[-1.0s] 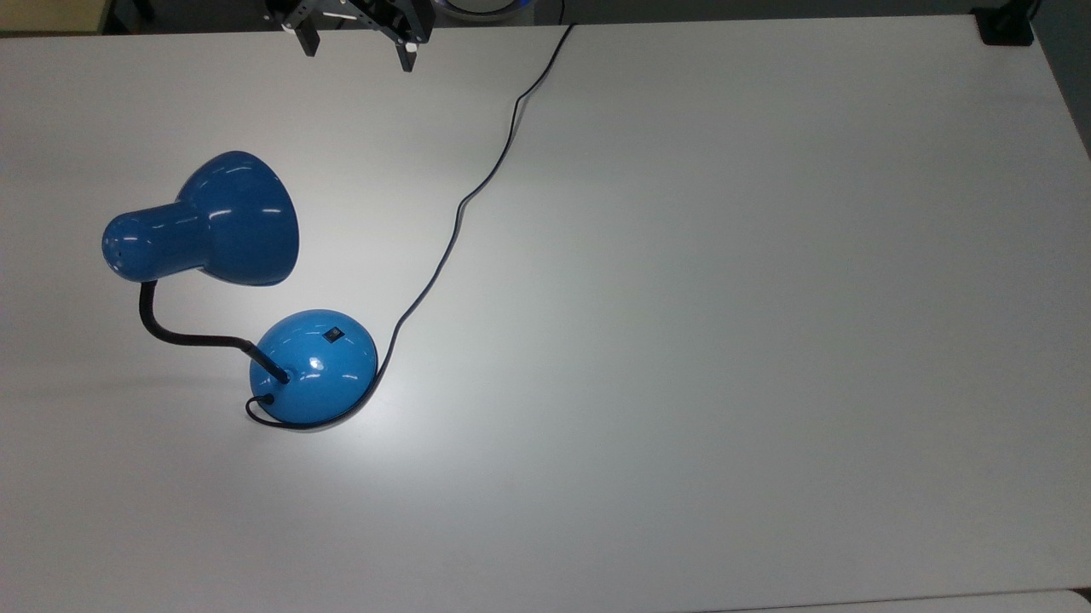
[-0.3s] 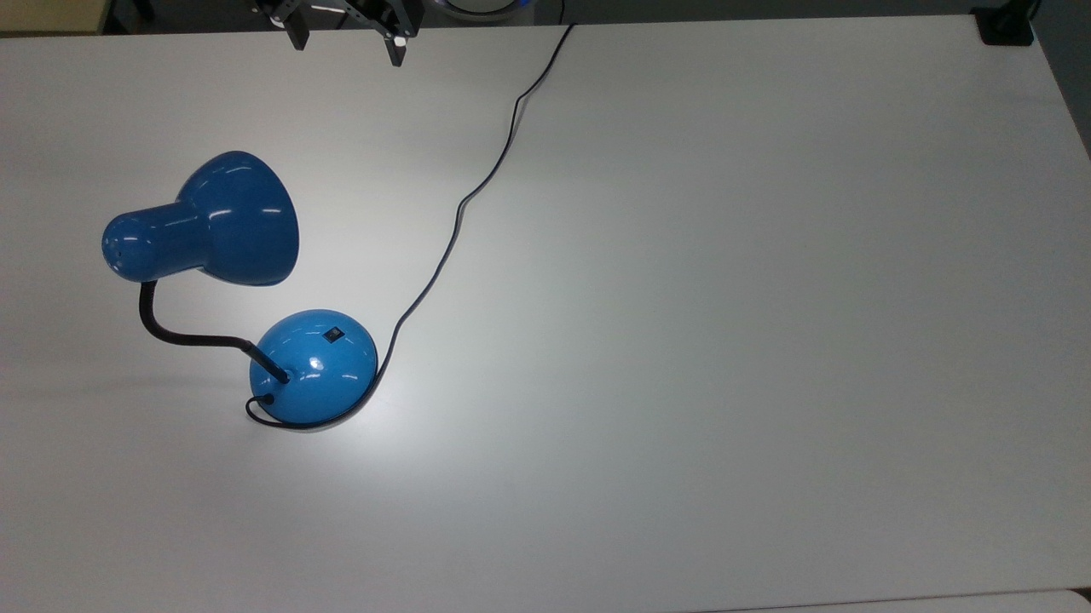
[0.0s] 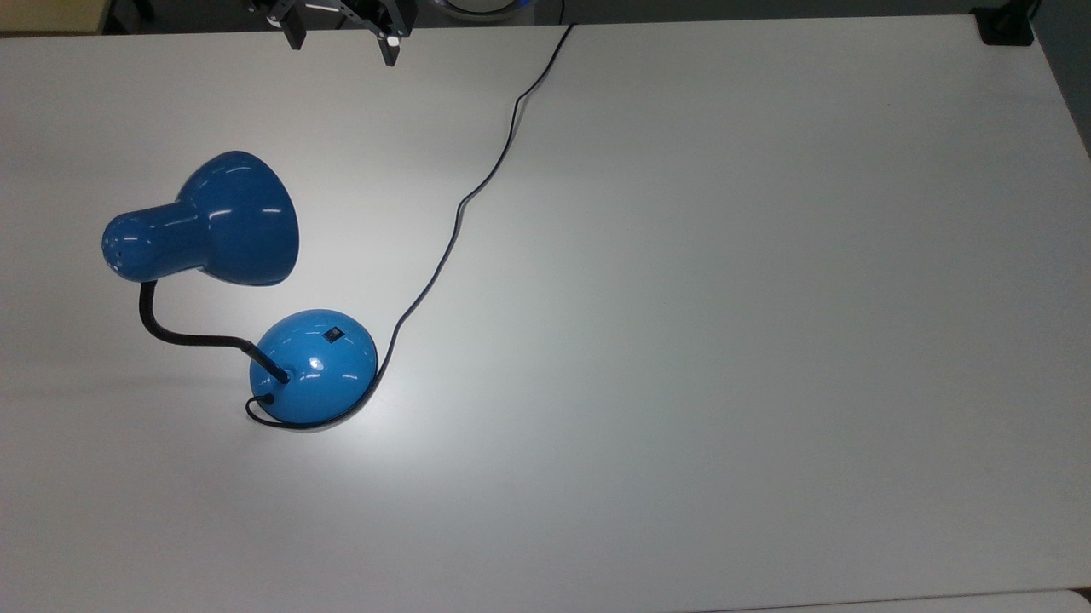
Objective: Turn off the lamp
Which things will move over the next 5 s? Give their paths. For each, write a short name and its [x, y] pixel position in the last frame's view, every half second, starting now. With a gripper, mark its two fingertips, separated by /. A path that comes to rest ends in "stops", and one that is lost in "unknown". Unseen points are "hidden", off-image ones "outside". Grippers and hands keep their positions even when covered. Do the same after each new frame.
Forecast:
gripper: [302, 46]/[386, 58] [339, 61]/[365, 64] [367, 141]/[367, 142] [391, 207]/[391, 207] [376, 261]/[376, 261] [351, 301]/[352, 301] [336, 324]/[336, 325] [338, 336]/[338, 337] [343, 335]/[343, 335] [344, 333]/[345, 333] [347, 326]/[348, 326]

